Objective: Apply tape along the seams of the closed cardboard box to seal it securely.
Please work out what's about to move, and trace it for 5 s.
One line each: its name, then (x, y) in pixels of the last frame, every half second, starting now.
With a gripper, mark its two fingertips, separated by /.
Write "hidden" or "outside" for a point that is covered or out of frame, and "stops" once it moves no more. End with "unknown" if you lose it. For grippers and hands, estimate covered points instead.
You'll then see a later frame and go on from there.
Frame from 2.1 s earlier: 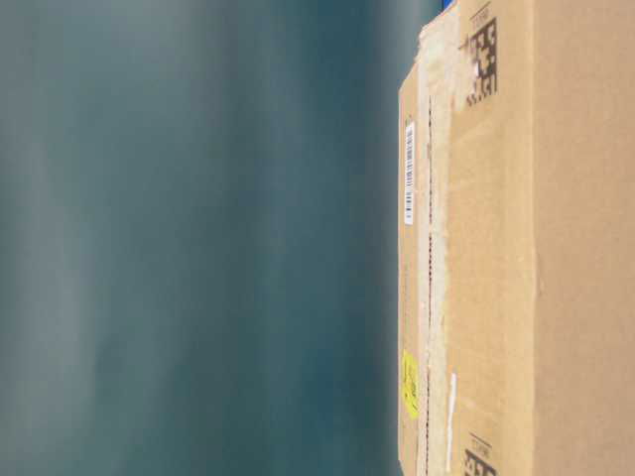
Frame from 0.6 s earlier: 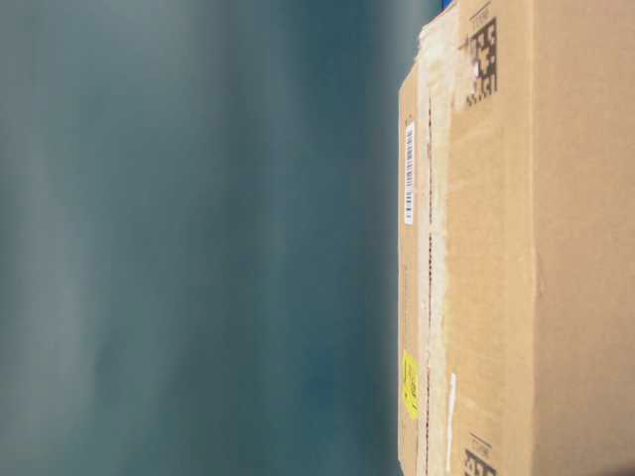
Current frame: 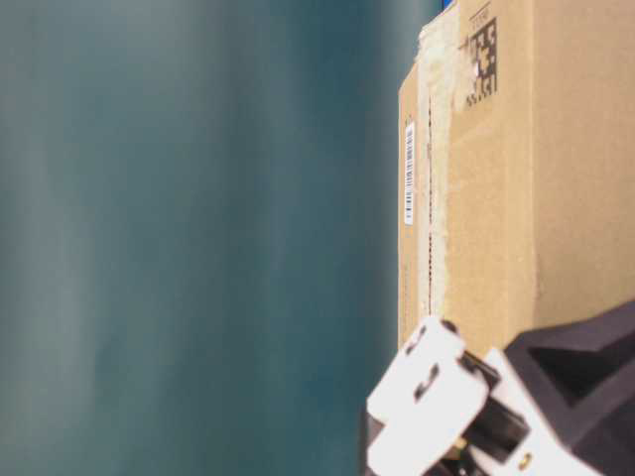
strip of brown packing tape: hidden hidden hidden (416, 161) (322, 160) (384, 215) (399, 240) (415, 264) (423, 277) (425, 280) (427, 283)
left gripper: (633, 302)/(633, 302) (633, 288)/(633, 290) (633, 273)/(633, 278) (293, 214)/(315, 220) (253, 199)/(271, 203) (324, 246)/(336, 250) (353, 279)/(364, 284) (382, 311)/(392, 318) (396, 327)/(405, 333) stops
right gripper: outside outside outside outside outside outside outside (157, 165)/(150, 164) (206, 203)/(197, 202) (301, 239)/(291, 238) (396, 275)/(386, 275)

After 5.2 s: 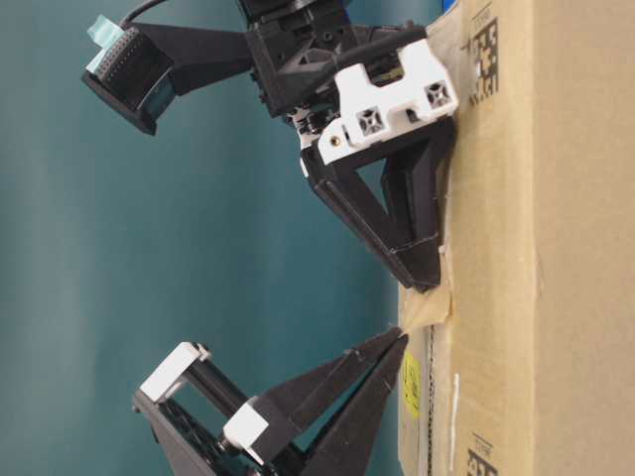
strip of brown packing tape: (428, 284) (428, 294) (430, 302) (434, 307) (430, 312) (431, 314) (431, 314) (431, 314) (434, 313) stops
left gripper: (399, 328)/(408, 335) (383, 315)/(418, 348) (371, 296)/(428, 357) (395, 292)/(439, 364) (382, 309)/(421, 380) (337, 294)/(388, 363) (292, 301)/(330, 338) (306, 298)/(327, 307) (400, 270)/(416, 279) (433, 288)/(447, 297) (426, 332)/(438, 344)
right gripper: (432, 289)/(421, 289) (430, 289)/(419, 289) (431, 288)/(420, 288) (436, 286)/(424, 286) (428, 285)/(418, 284) (413, 270)/(403, 269) (364, 268)/(356, 268) (354, 294)/(348, 294) (413, 324)/(405, 324) (429, 317)/(419, 317) (430, 280)/(420, 280)

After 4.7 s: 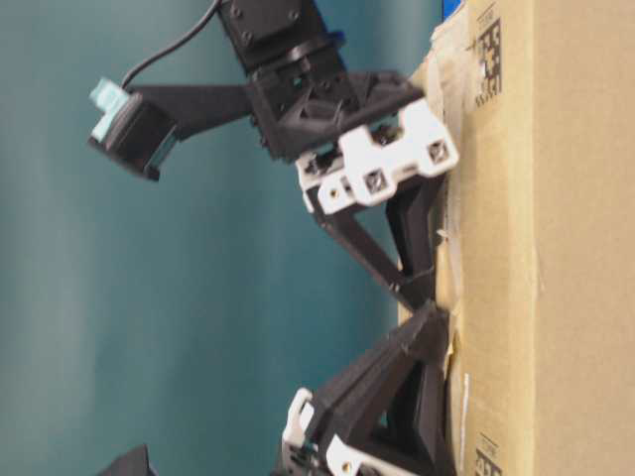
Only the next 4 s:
left gripper: (433, 302)/(446, 312) (422, 350)/(433, 362) (437, 298)/(451, 306) (442, 310)/(459, 321) (420, 364)/(439, 372) (339, 391)/(360, 399) outside outside outside
right gripper: (429, 313)/(419, 313) (431, 260)/(421, 260) (416, 311)/(407, 311) (440, 323)/(429, 323) (432, 303)/(422, 303) (326, 200)/(316, 200) (166, 12)/(156, 12) outside outside

